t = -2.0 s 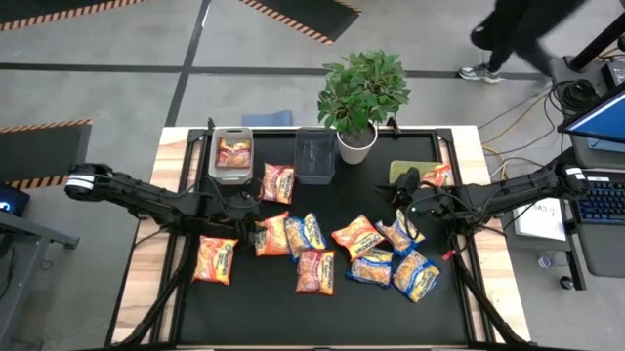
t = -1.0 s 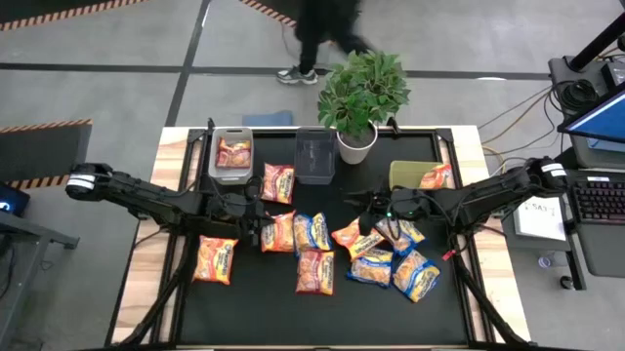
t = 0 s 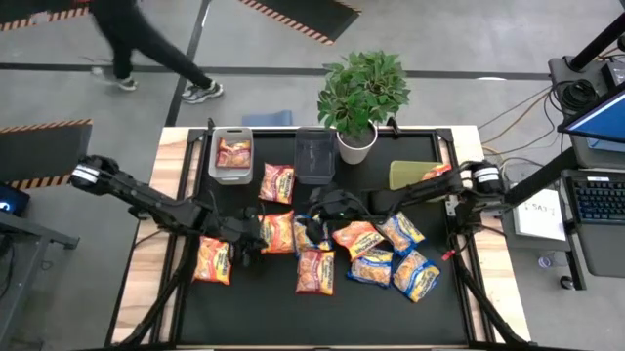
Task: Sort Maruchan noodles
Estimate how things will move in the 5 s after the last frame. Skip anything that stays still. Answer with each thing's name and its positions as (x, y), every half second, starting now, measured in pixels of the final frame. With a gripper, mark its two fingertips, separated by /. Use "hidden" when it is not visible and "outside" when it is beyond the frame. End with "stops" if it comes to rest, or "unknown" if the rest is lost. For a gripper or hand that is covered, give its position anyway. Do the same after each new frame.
orange noodle packet: (276, 233) (276, 234) (276, 236) (274, 238) (273, 238) (272, 237) (271, 236) (284, 223) (306, 202) (357, 182) (399, 169)
left gripper: (268, 245)/(264, 240) (270, 245)/(266, 240) (269, 247)/(266, 242) (268, 249)/(265, 243) (266, 247)/(263, 240) (264, 246)/(259, 235) (263, 244)/(256, 230) (250, 243)/(254, 219) (231, 244)/(252, 205) (228, 242)/(253, 199) (228, 242)/(253, 198)
right gripper: (315, 243)/(297, 220) (306, 236)/(289, 215) (301, 234)/(284, 217) (296, 235)/(280, 224) (294, 237)/(276, 226) (294, 238)/(275, 227) (294, 239)/(273, 227) (304, 232)/(287, 218) (321, 219)/(311, 202) (366, 202)/(362, 183) (399, 190)/(404, 172)

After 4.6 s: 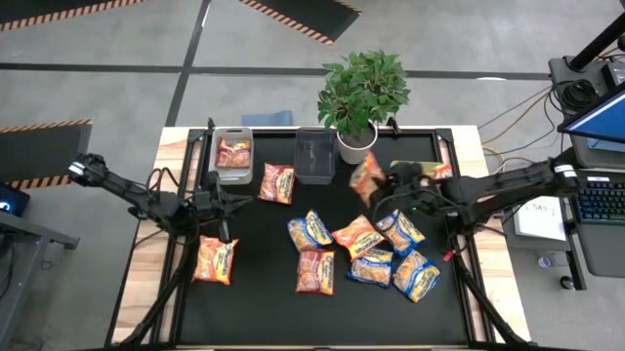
orange noodle packet: (368, 178) (407, 167) (425, 165) (423, 166) (418, 171) stops
left gripper: (228, 242)/(253, 198) (228, 242)/(253, 198) (231, 239)/(256, 196) (232, 241)/(258, 197) (234, 242)/(259, 199) (236, 243)/(261, 200) (236, 243)/(261, 200) (236, 243)/(261, 200) (237, 240)/(260, 197) (248, 233)/(263, 195) (263, 232)/(271, 198)
right gripper: (377, 199)/(373, 179) (404, 187)/(411, 170) (414, 185)/(423, 168) (412, 185)/(424, 173) (409, 186)/(422, 179) (406, 185)/(423, 183) (406, 183)/(424, 180) (405, 181)/(425, 177) (404, 182)/(423, 171) (396, 174)/(417, 163) (389, 170)/(407, 162)

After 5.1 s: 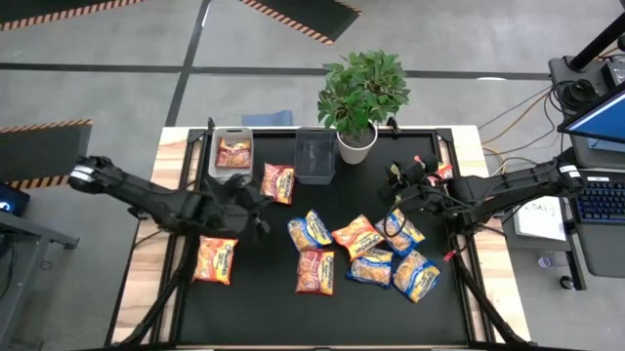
dark red noodle packet: (277, 183) (277, 183) (277, 189) (277, 204) (277, 210) stops
left gripper: (267, 232)/(273, 199) (272, 214)/(278, 195) (274, 208)/(281, 198) (273, 219)/(280, 210) (268, 221)/(277, 211) (271, 205)/(278, 196) (274, 180)/(281, 174) (271, 167)/(278, 161) (270, 191)/(278, 182) (270, 220)/(279, 209) (269, 223)/(278, 210)
right gripper: (388, 170)/(405, 162) (389, 163)/(401, 156) (390, 159)/(398, 152) stops

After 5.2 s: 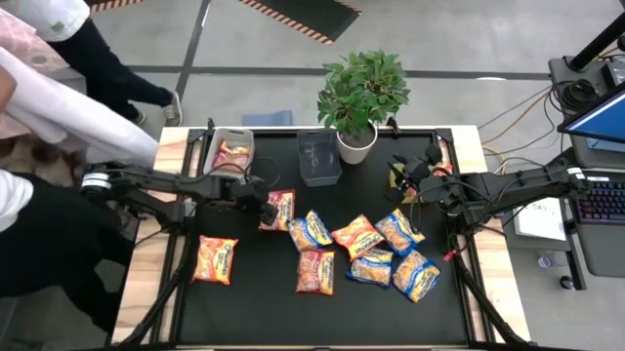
dark red noodle packet: (277, 210) (278, 210) (279, 211) (278, 210) (274, 196) (250, 161) (230, 143) (231, 154) stops
left gripper: (269, 224)/(277, 211) (270, 219)/(277, 207) (271, 219)/(277, 206) (271, 220)/(276, 208) (266, 212)/(271, 193) (249, 187)/(253, 169) (238, 162)/(244, 152) (242, 156)/(251, 149) (245, 161)/(258, 154) (248, 168)/(271, 158) (253, 164)/(279, 156)

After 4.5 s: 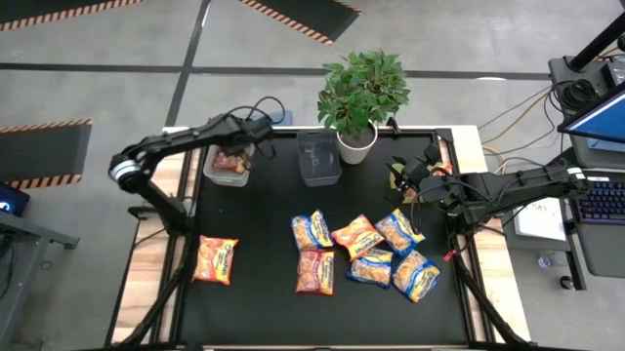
left gripper: (248, 168)/(271, 158) (253, 164)/(279, 156) (259, 161)/(286, 154) (270, 169)/(292, 159) (276, 208)/(293, 192) (276, 261)/(291, 231) (279, 262)/(293, 235) (280, 263)/(295, 235) (283, 268)/(297, 240) stops
right gripper: (387, 164)/(394, 157) (387, 164)/(394, 157) (387, 164)/(394, 157) (387, 164)/(394, 157) (388, 176)/(389, 163) (384, 207)/(372, 182) (360, 240)/(342, 207) (345, 239)/(327, 211) (332, 239)/(316, 216) (329, 238)/(313, 218) (327, 236)/(311, 219)

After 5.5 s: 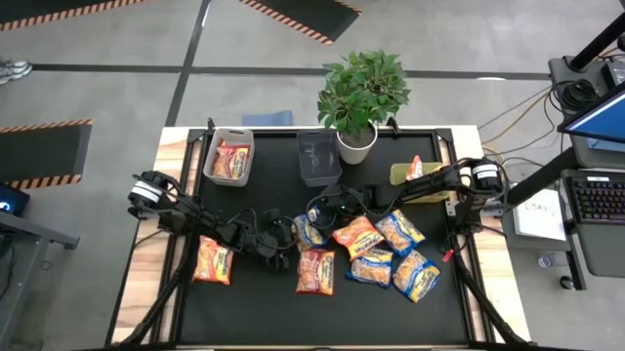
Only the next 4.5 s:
blue noodle packet: (309, 230) (309, 229) (309, 229) (306, 225) (307, 203) (308, 176) (309, 158) (308, 178) (306, 199) (305, 204)
left gripper: (285, 270)/(298, 242) (286, 269)/(299, 240) (286, 268)/(298, 239) (279, 263)/(290, 232) (273, 254)/(286, 221) (269, 246)/(284, 209) (266, 240)/(283, 202) (273, 243)/(290, 211) (280, 247)/(296, 220) (285, 246)/(300, 217)
right gripper: (326, 236)/(311, 219) (323, 241)/(309, 226) (322, 241)/(309, 228) (321, 237)/(309, 222) (321, 215)/(310, 199) (322, 189)/(311, 172) (322, 172)/(312, 156) (319, 193)/(310, 178) (317, 213)/(308, 201) (316, 218)/(307, 206)

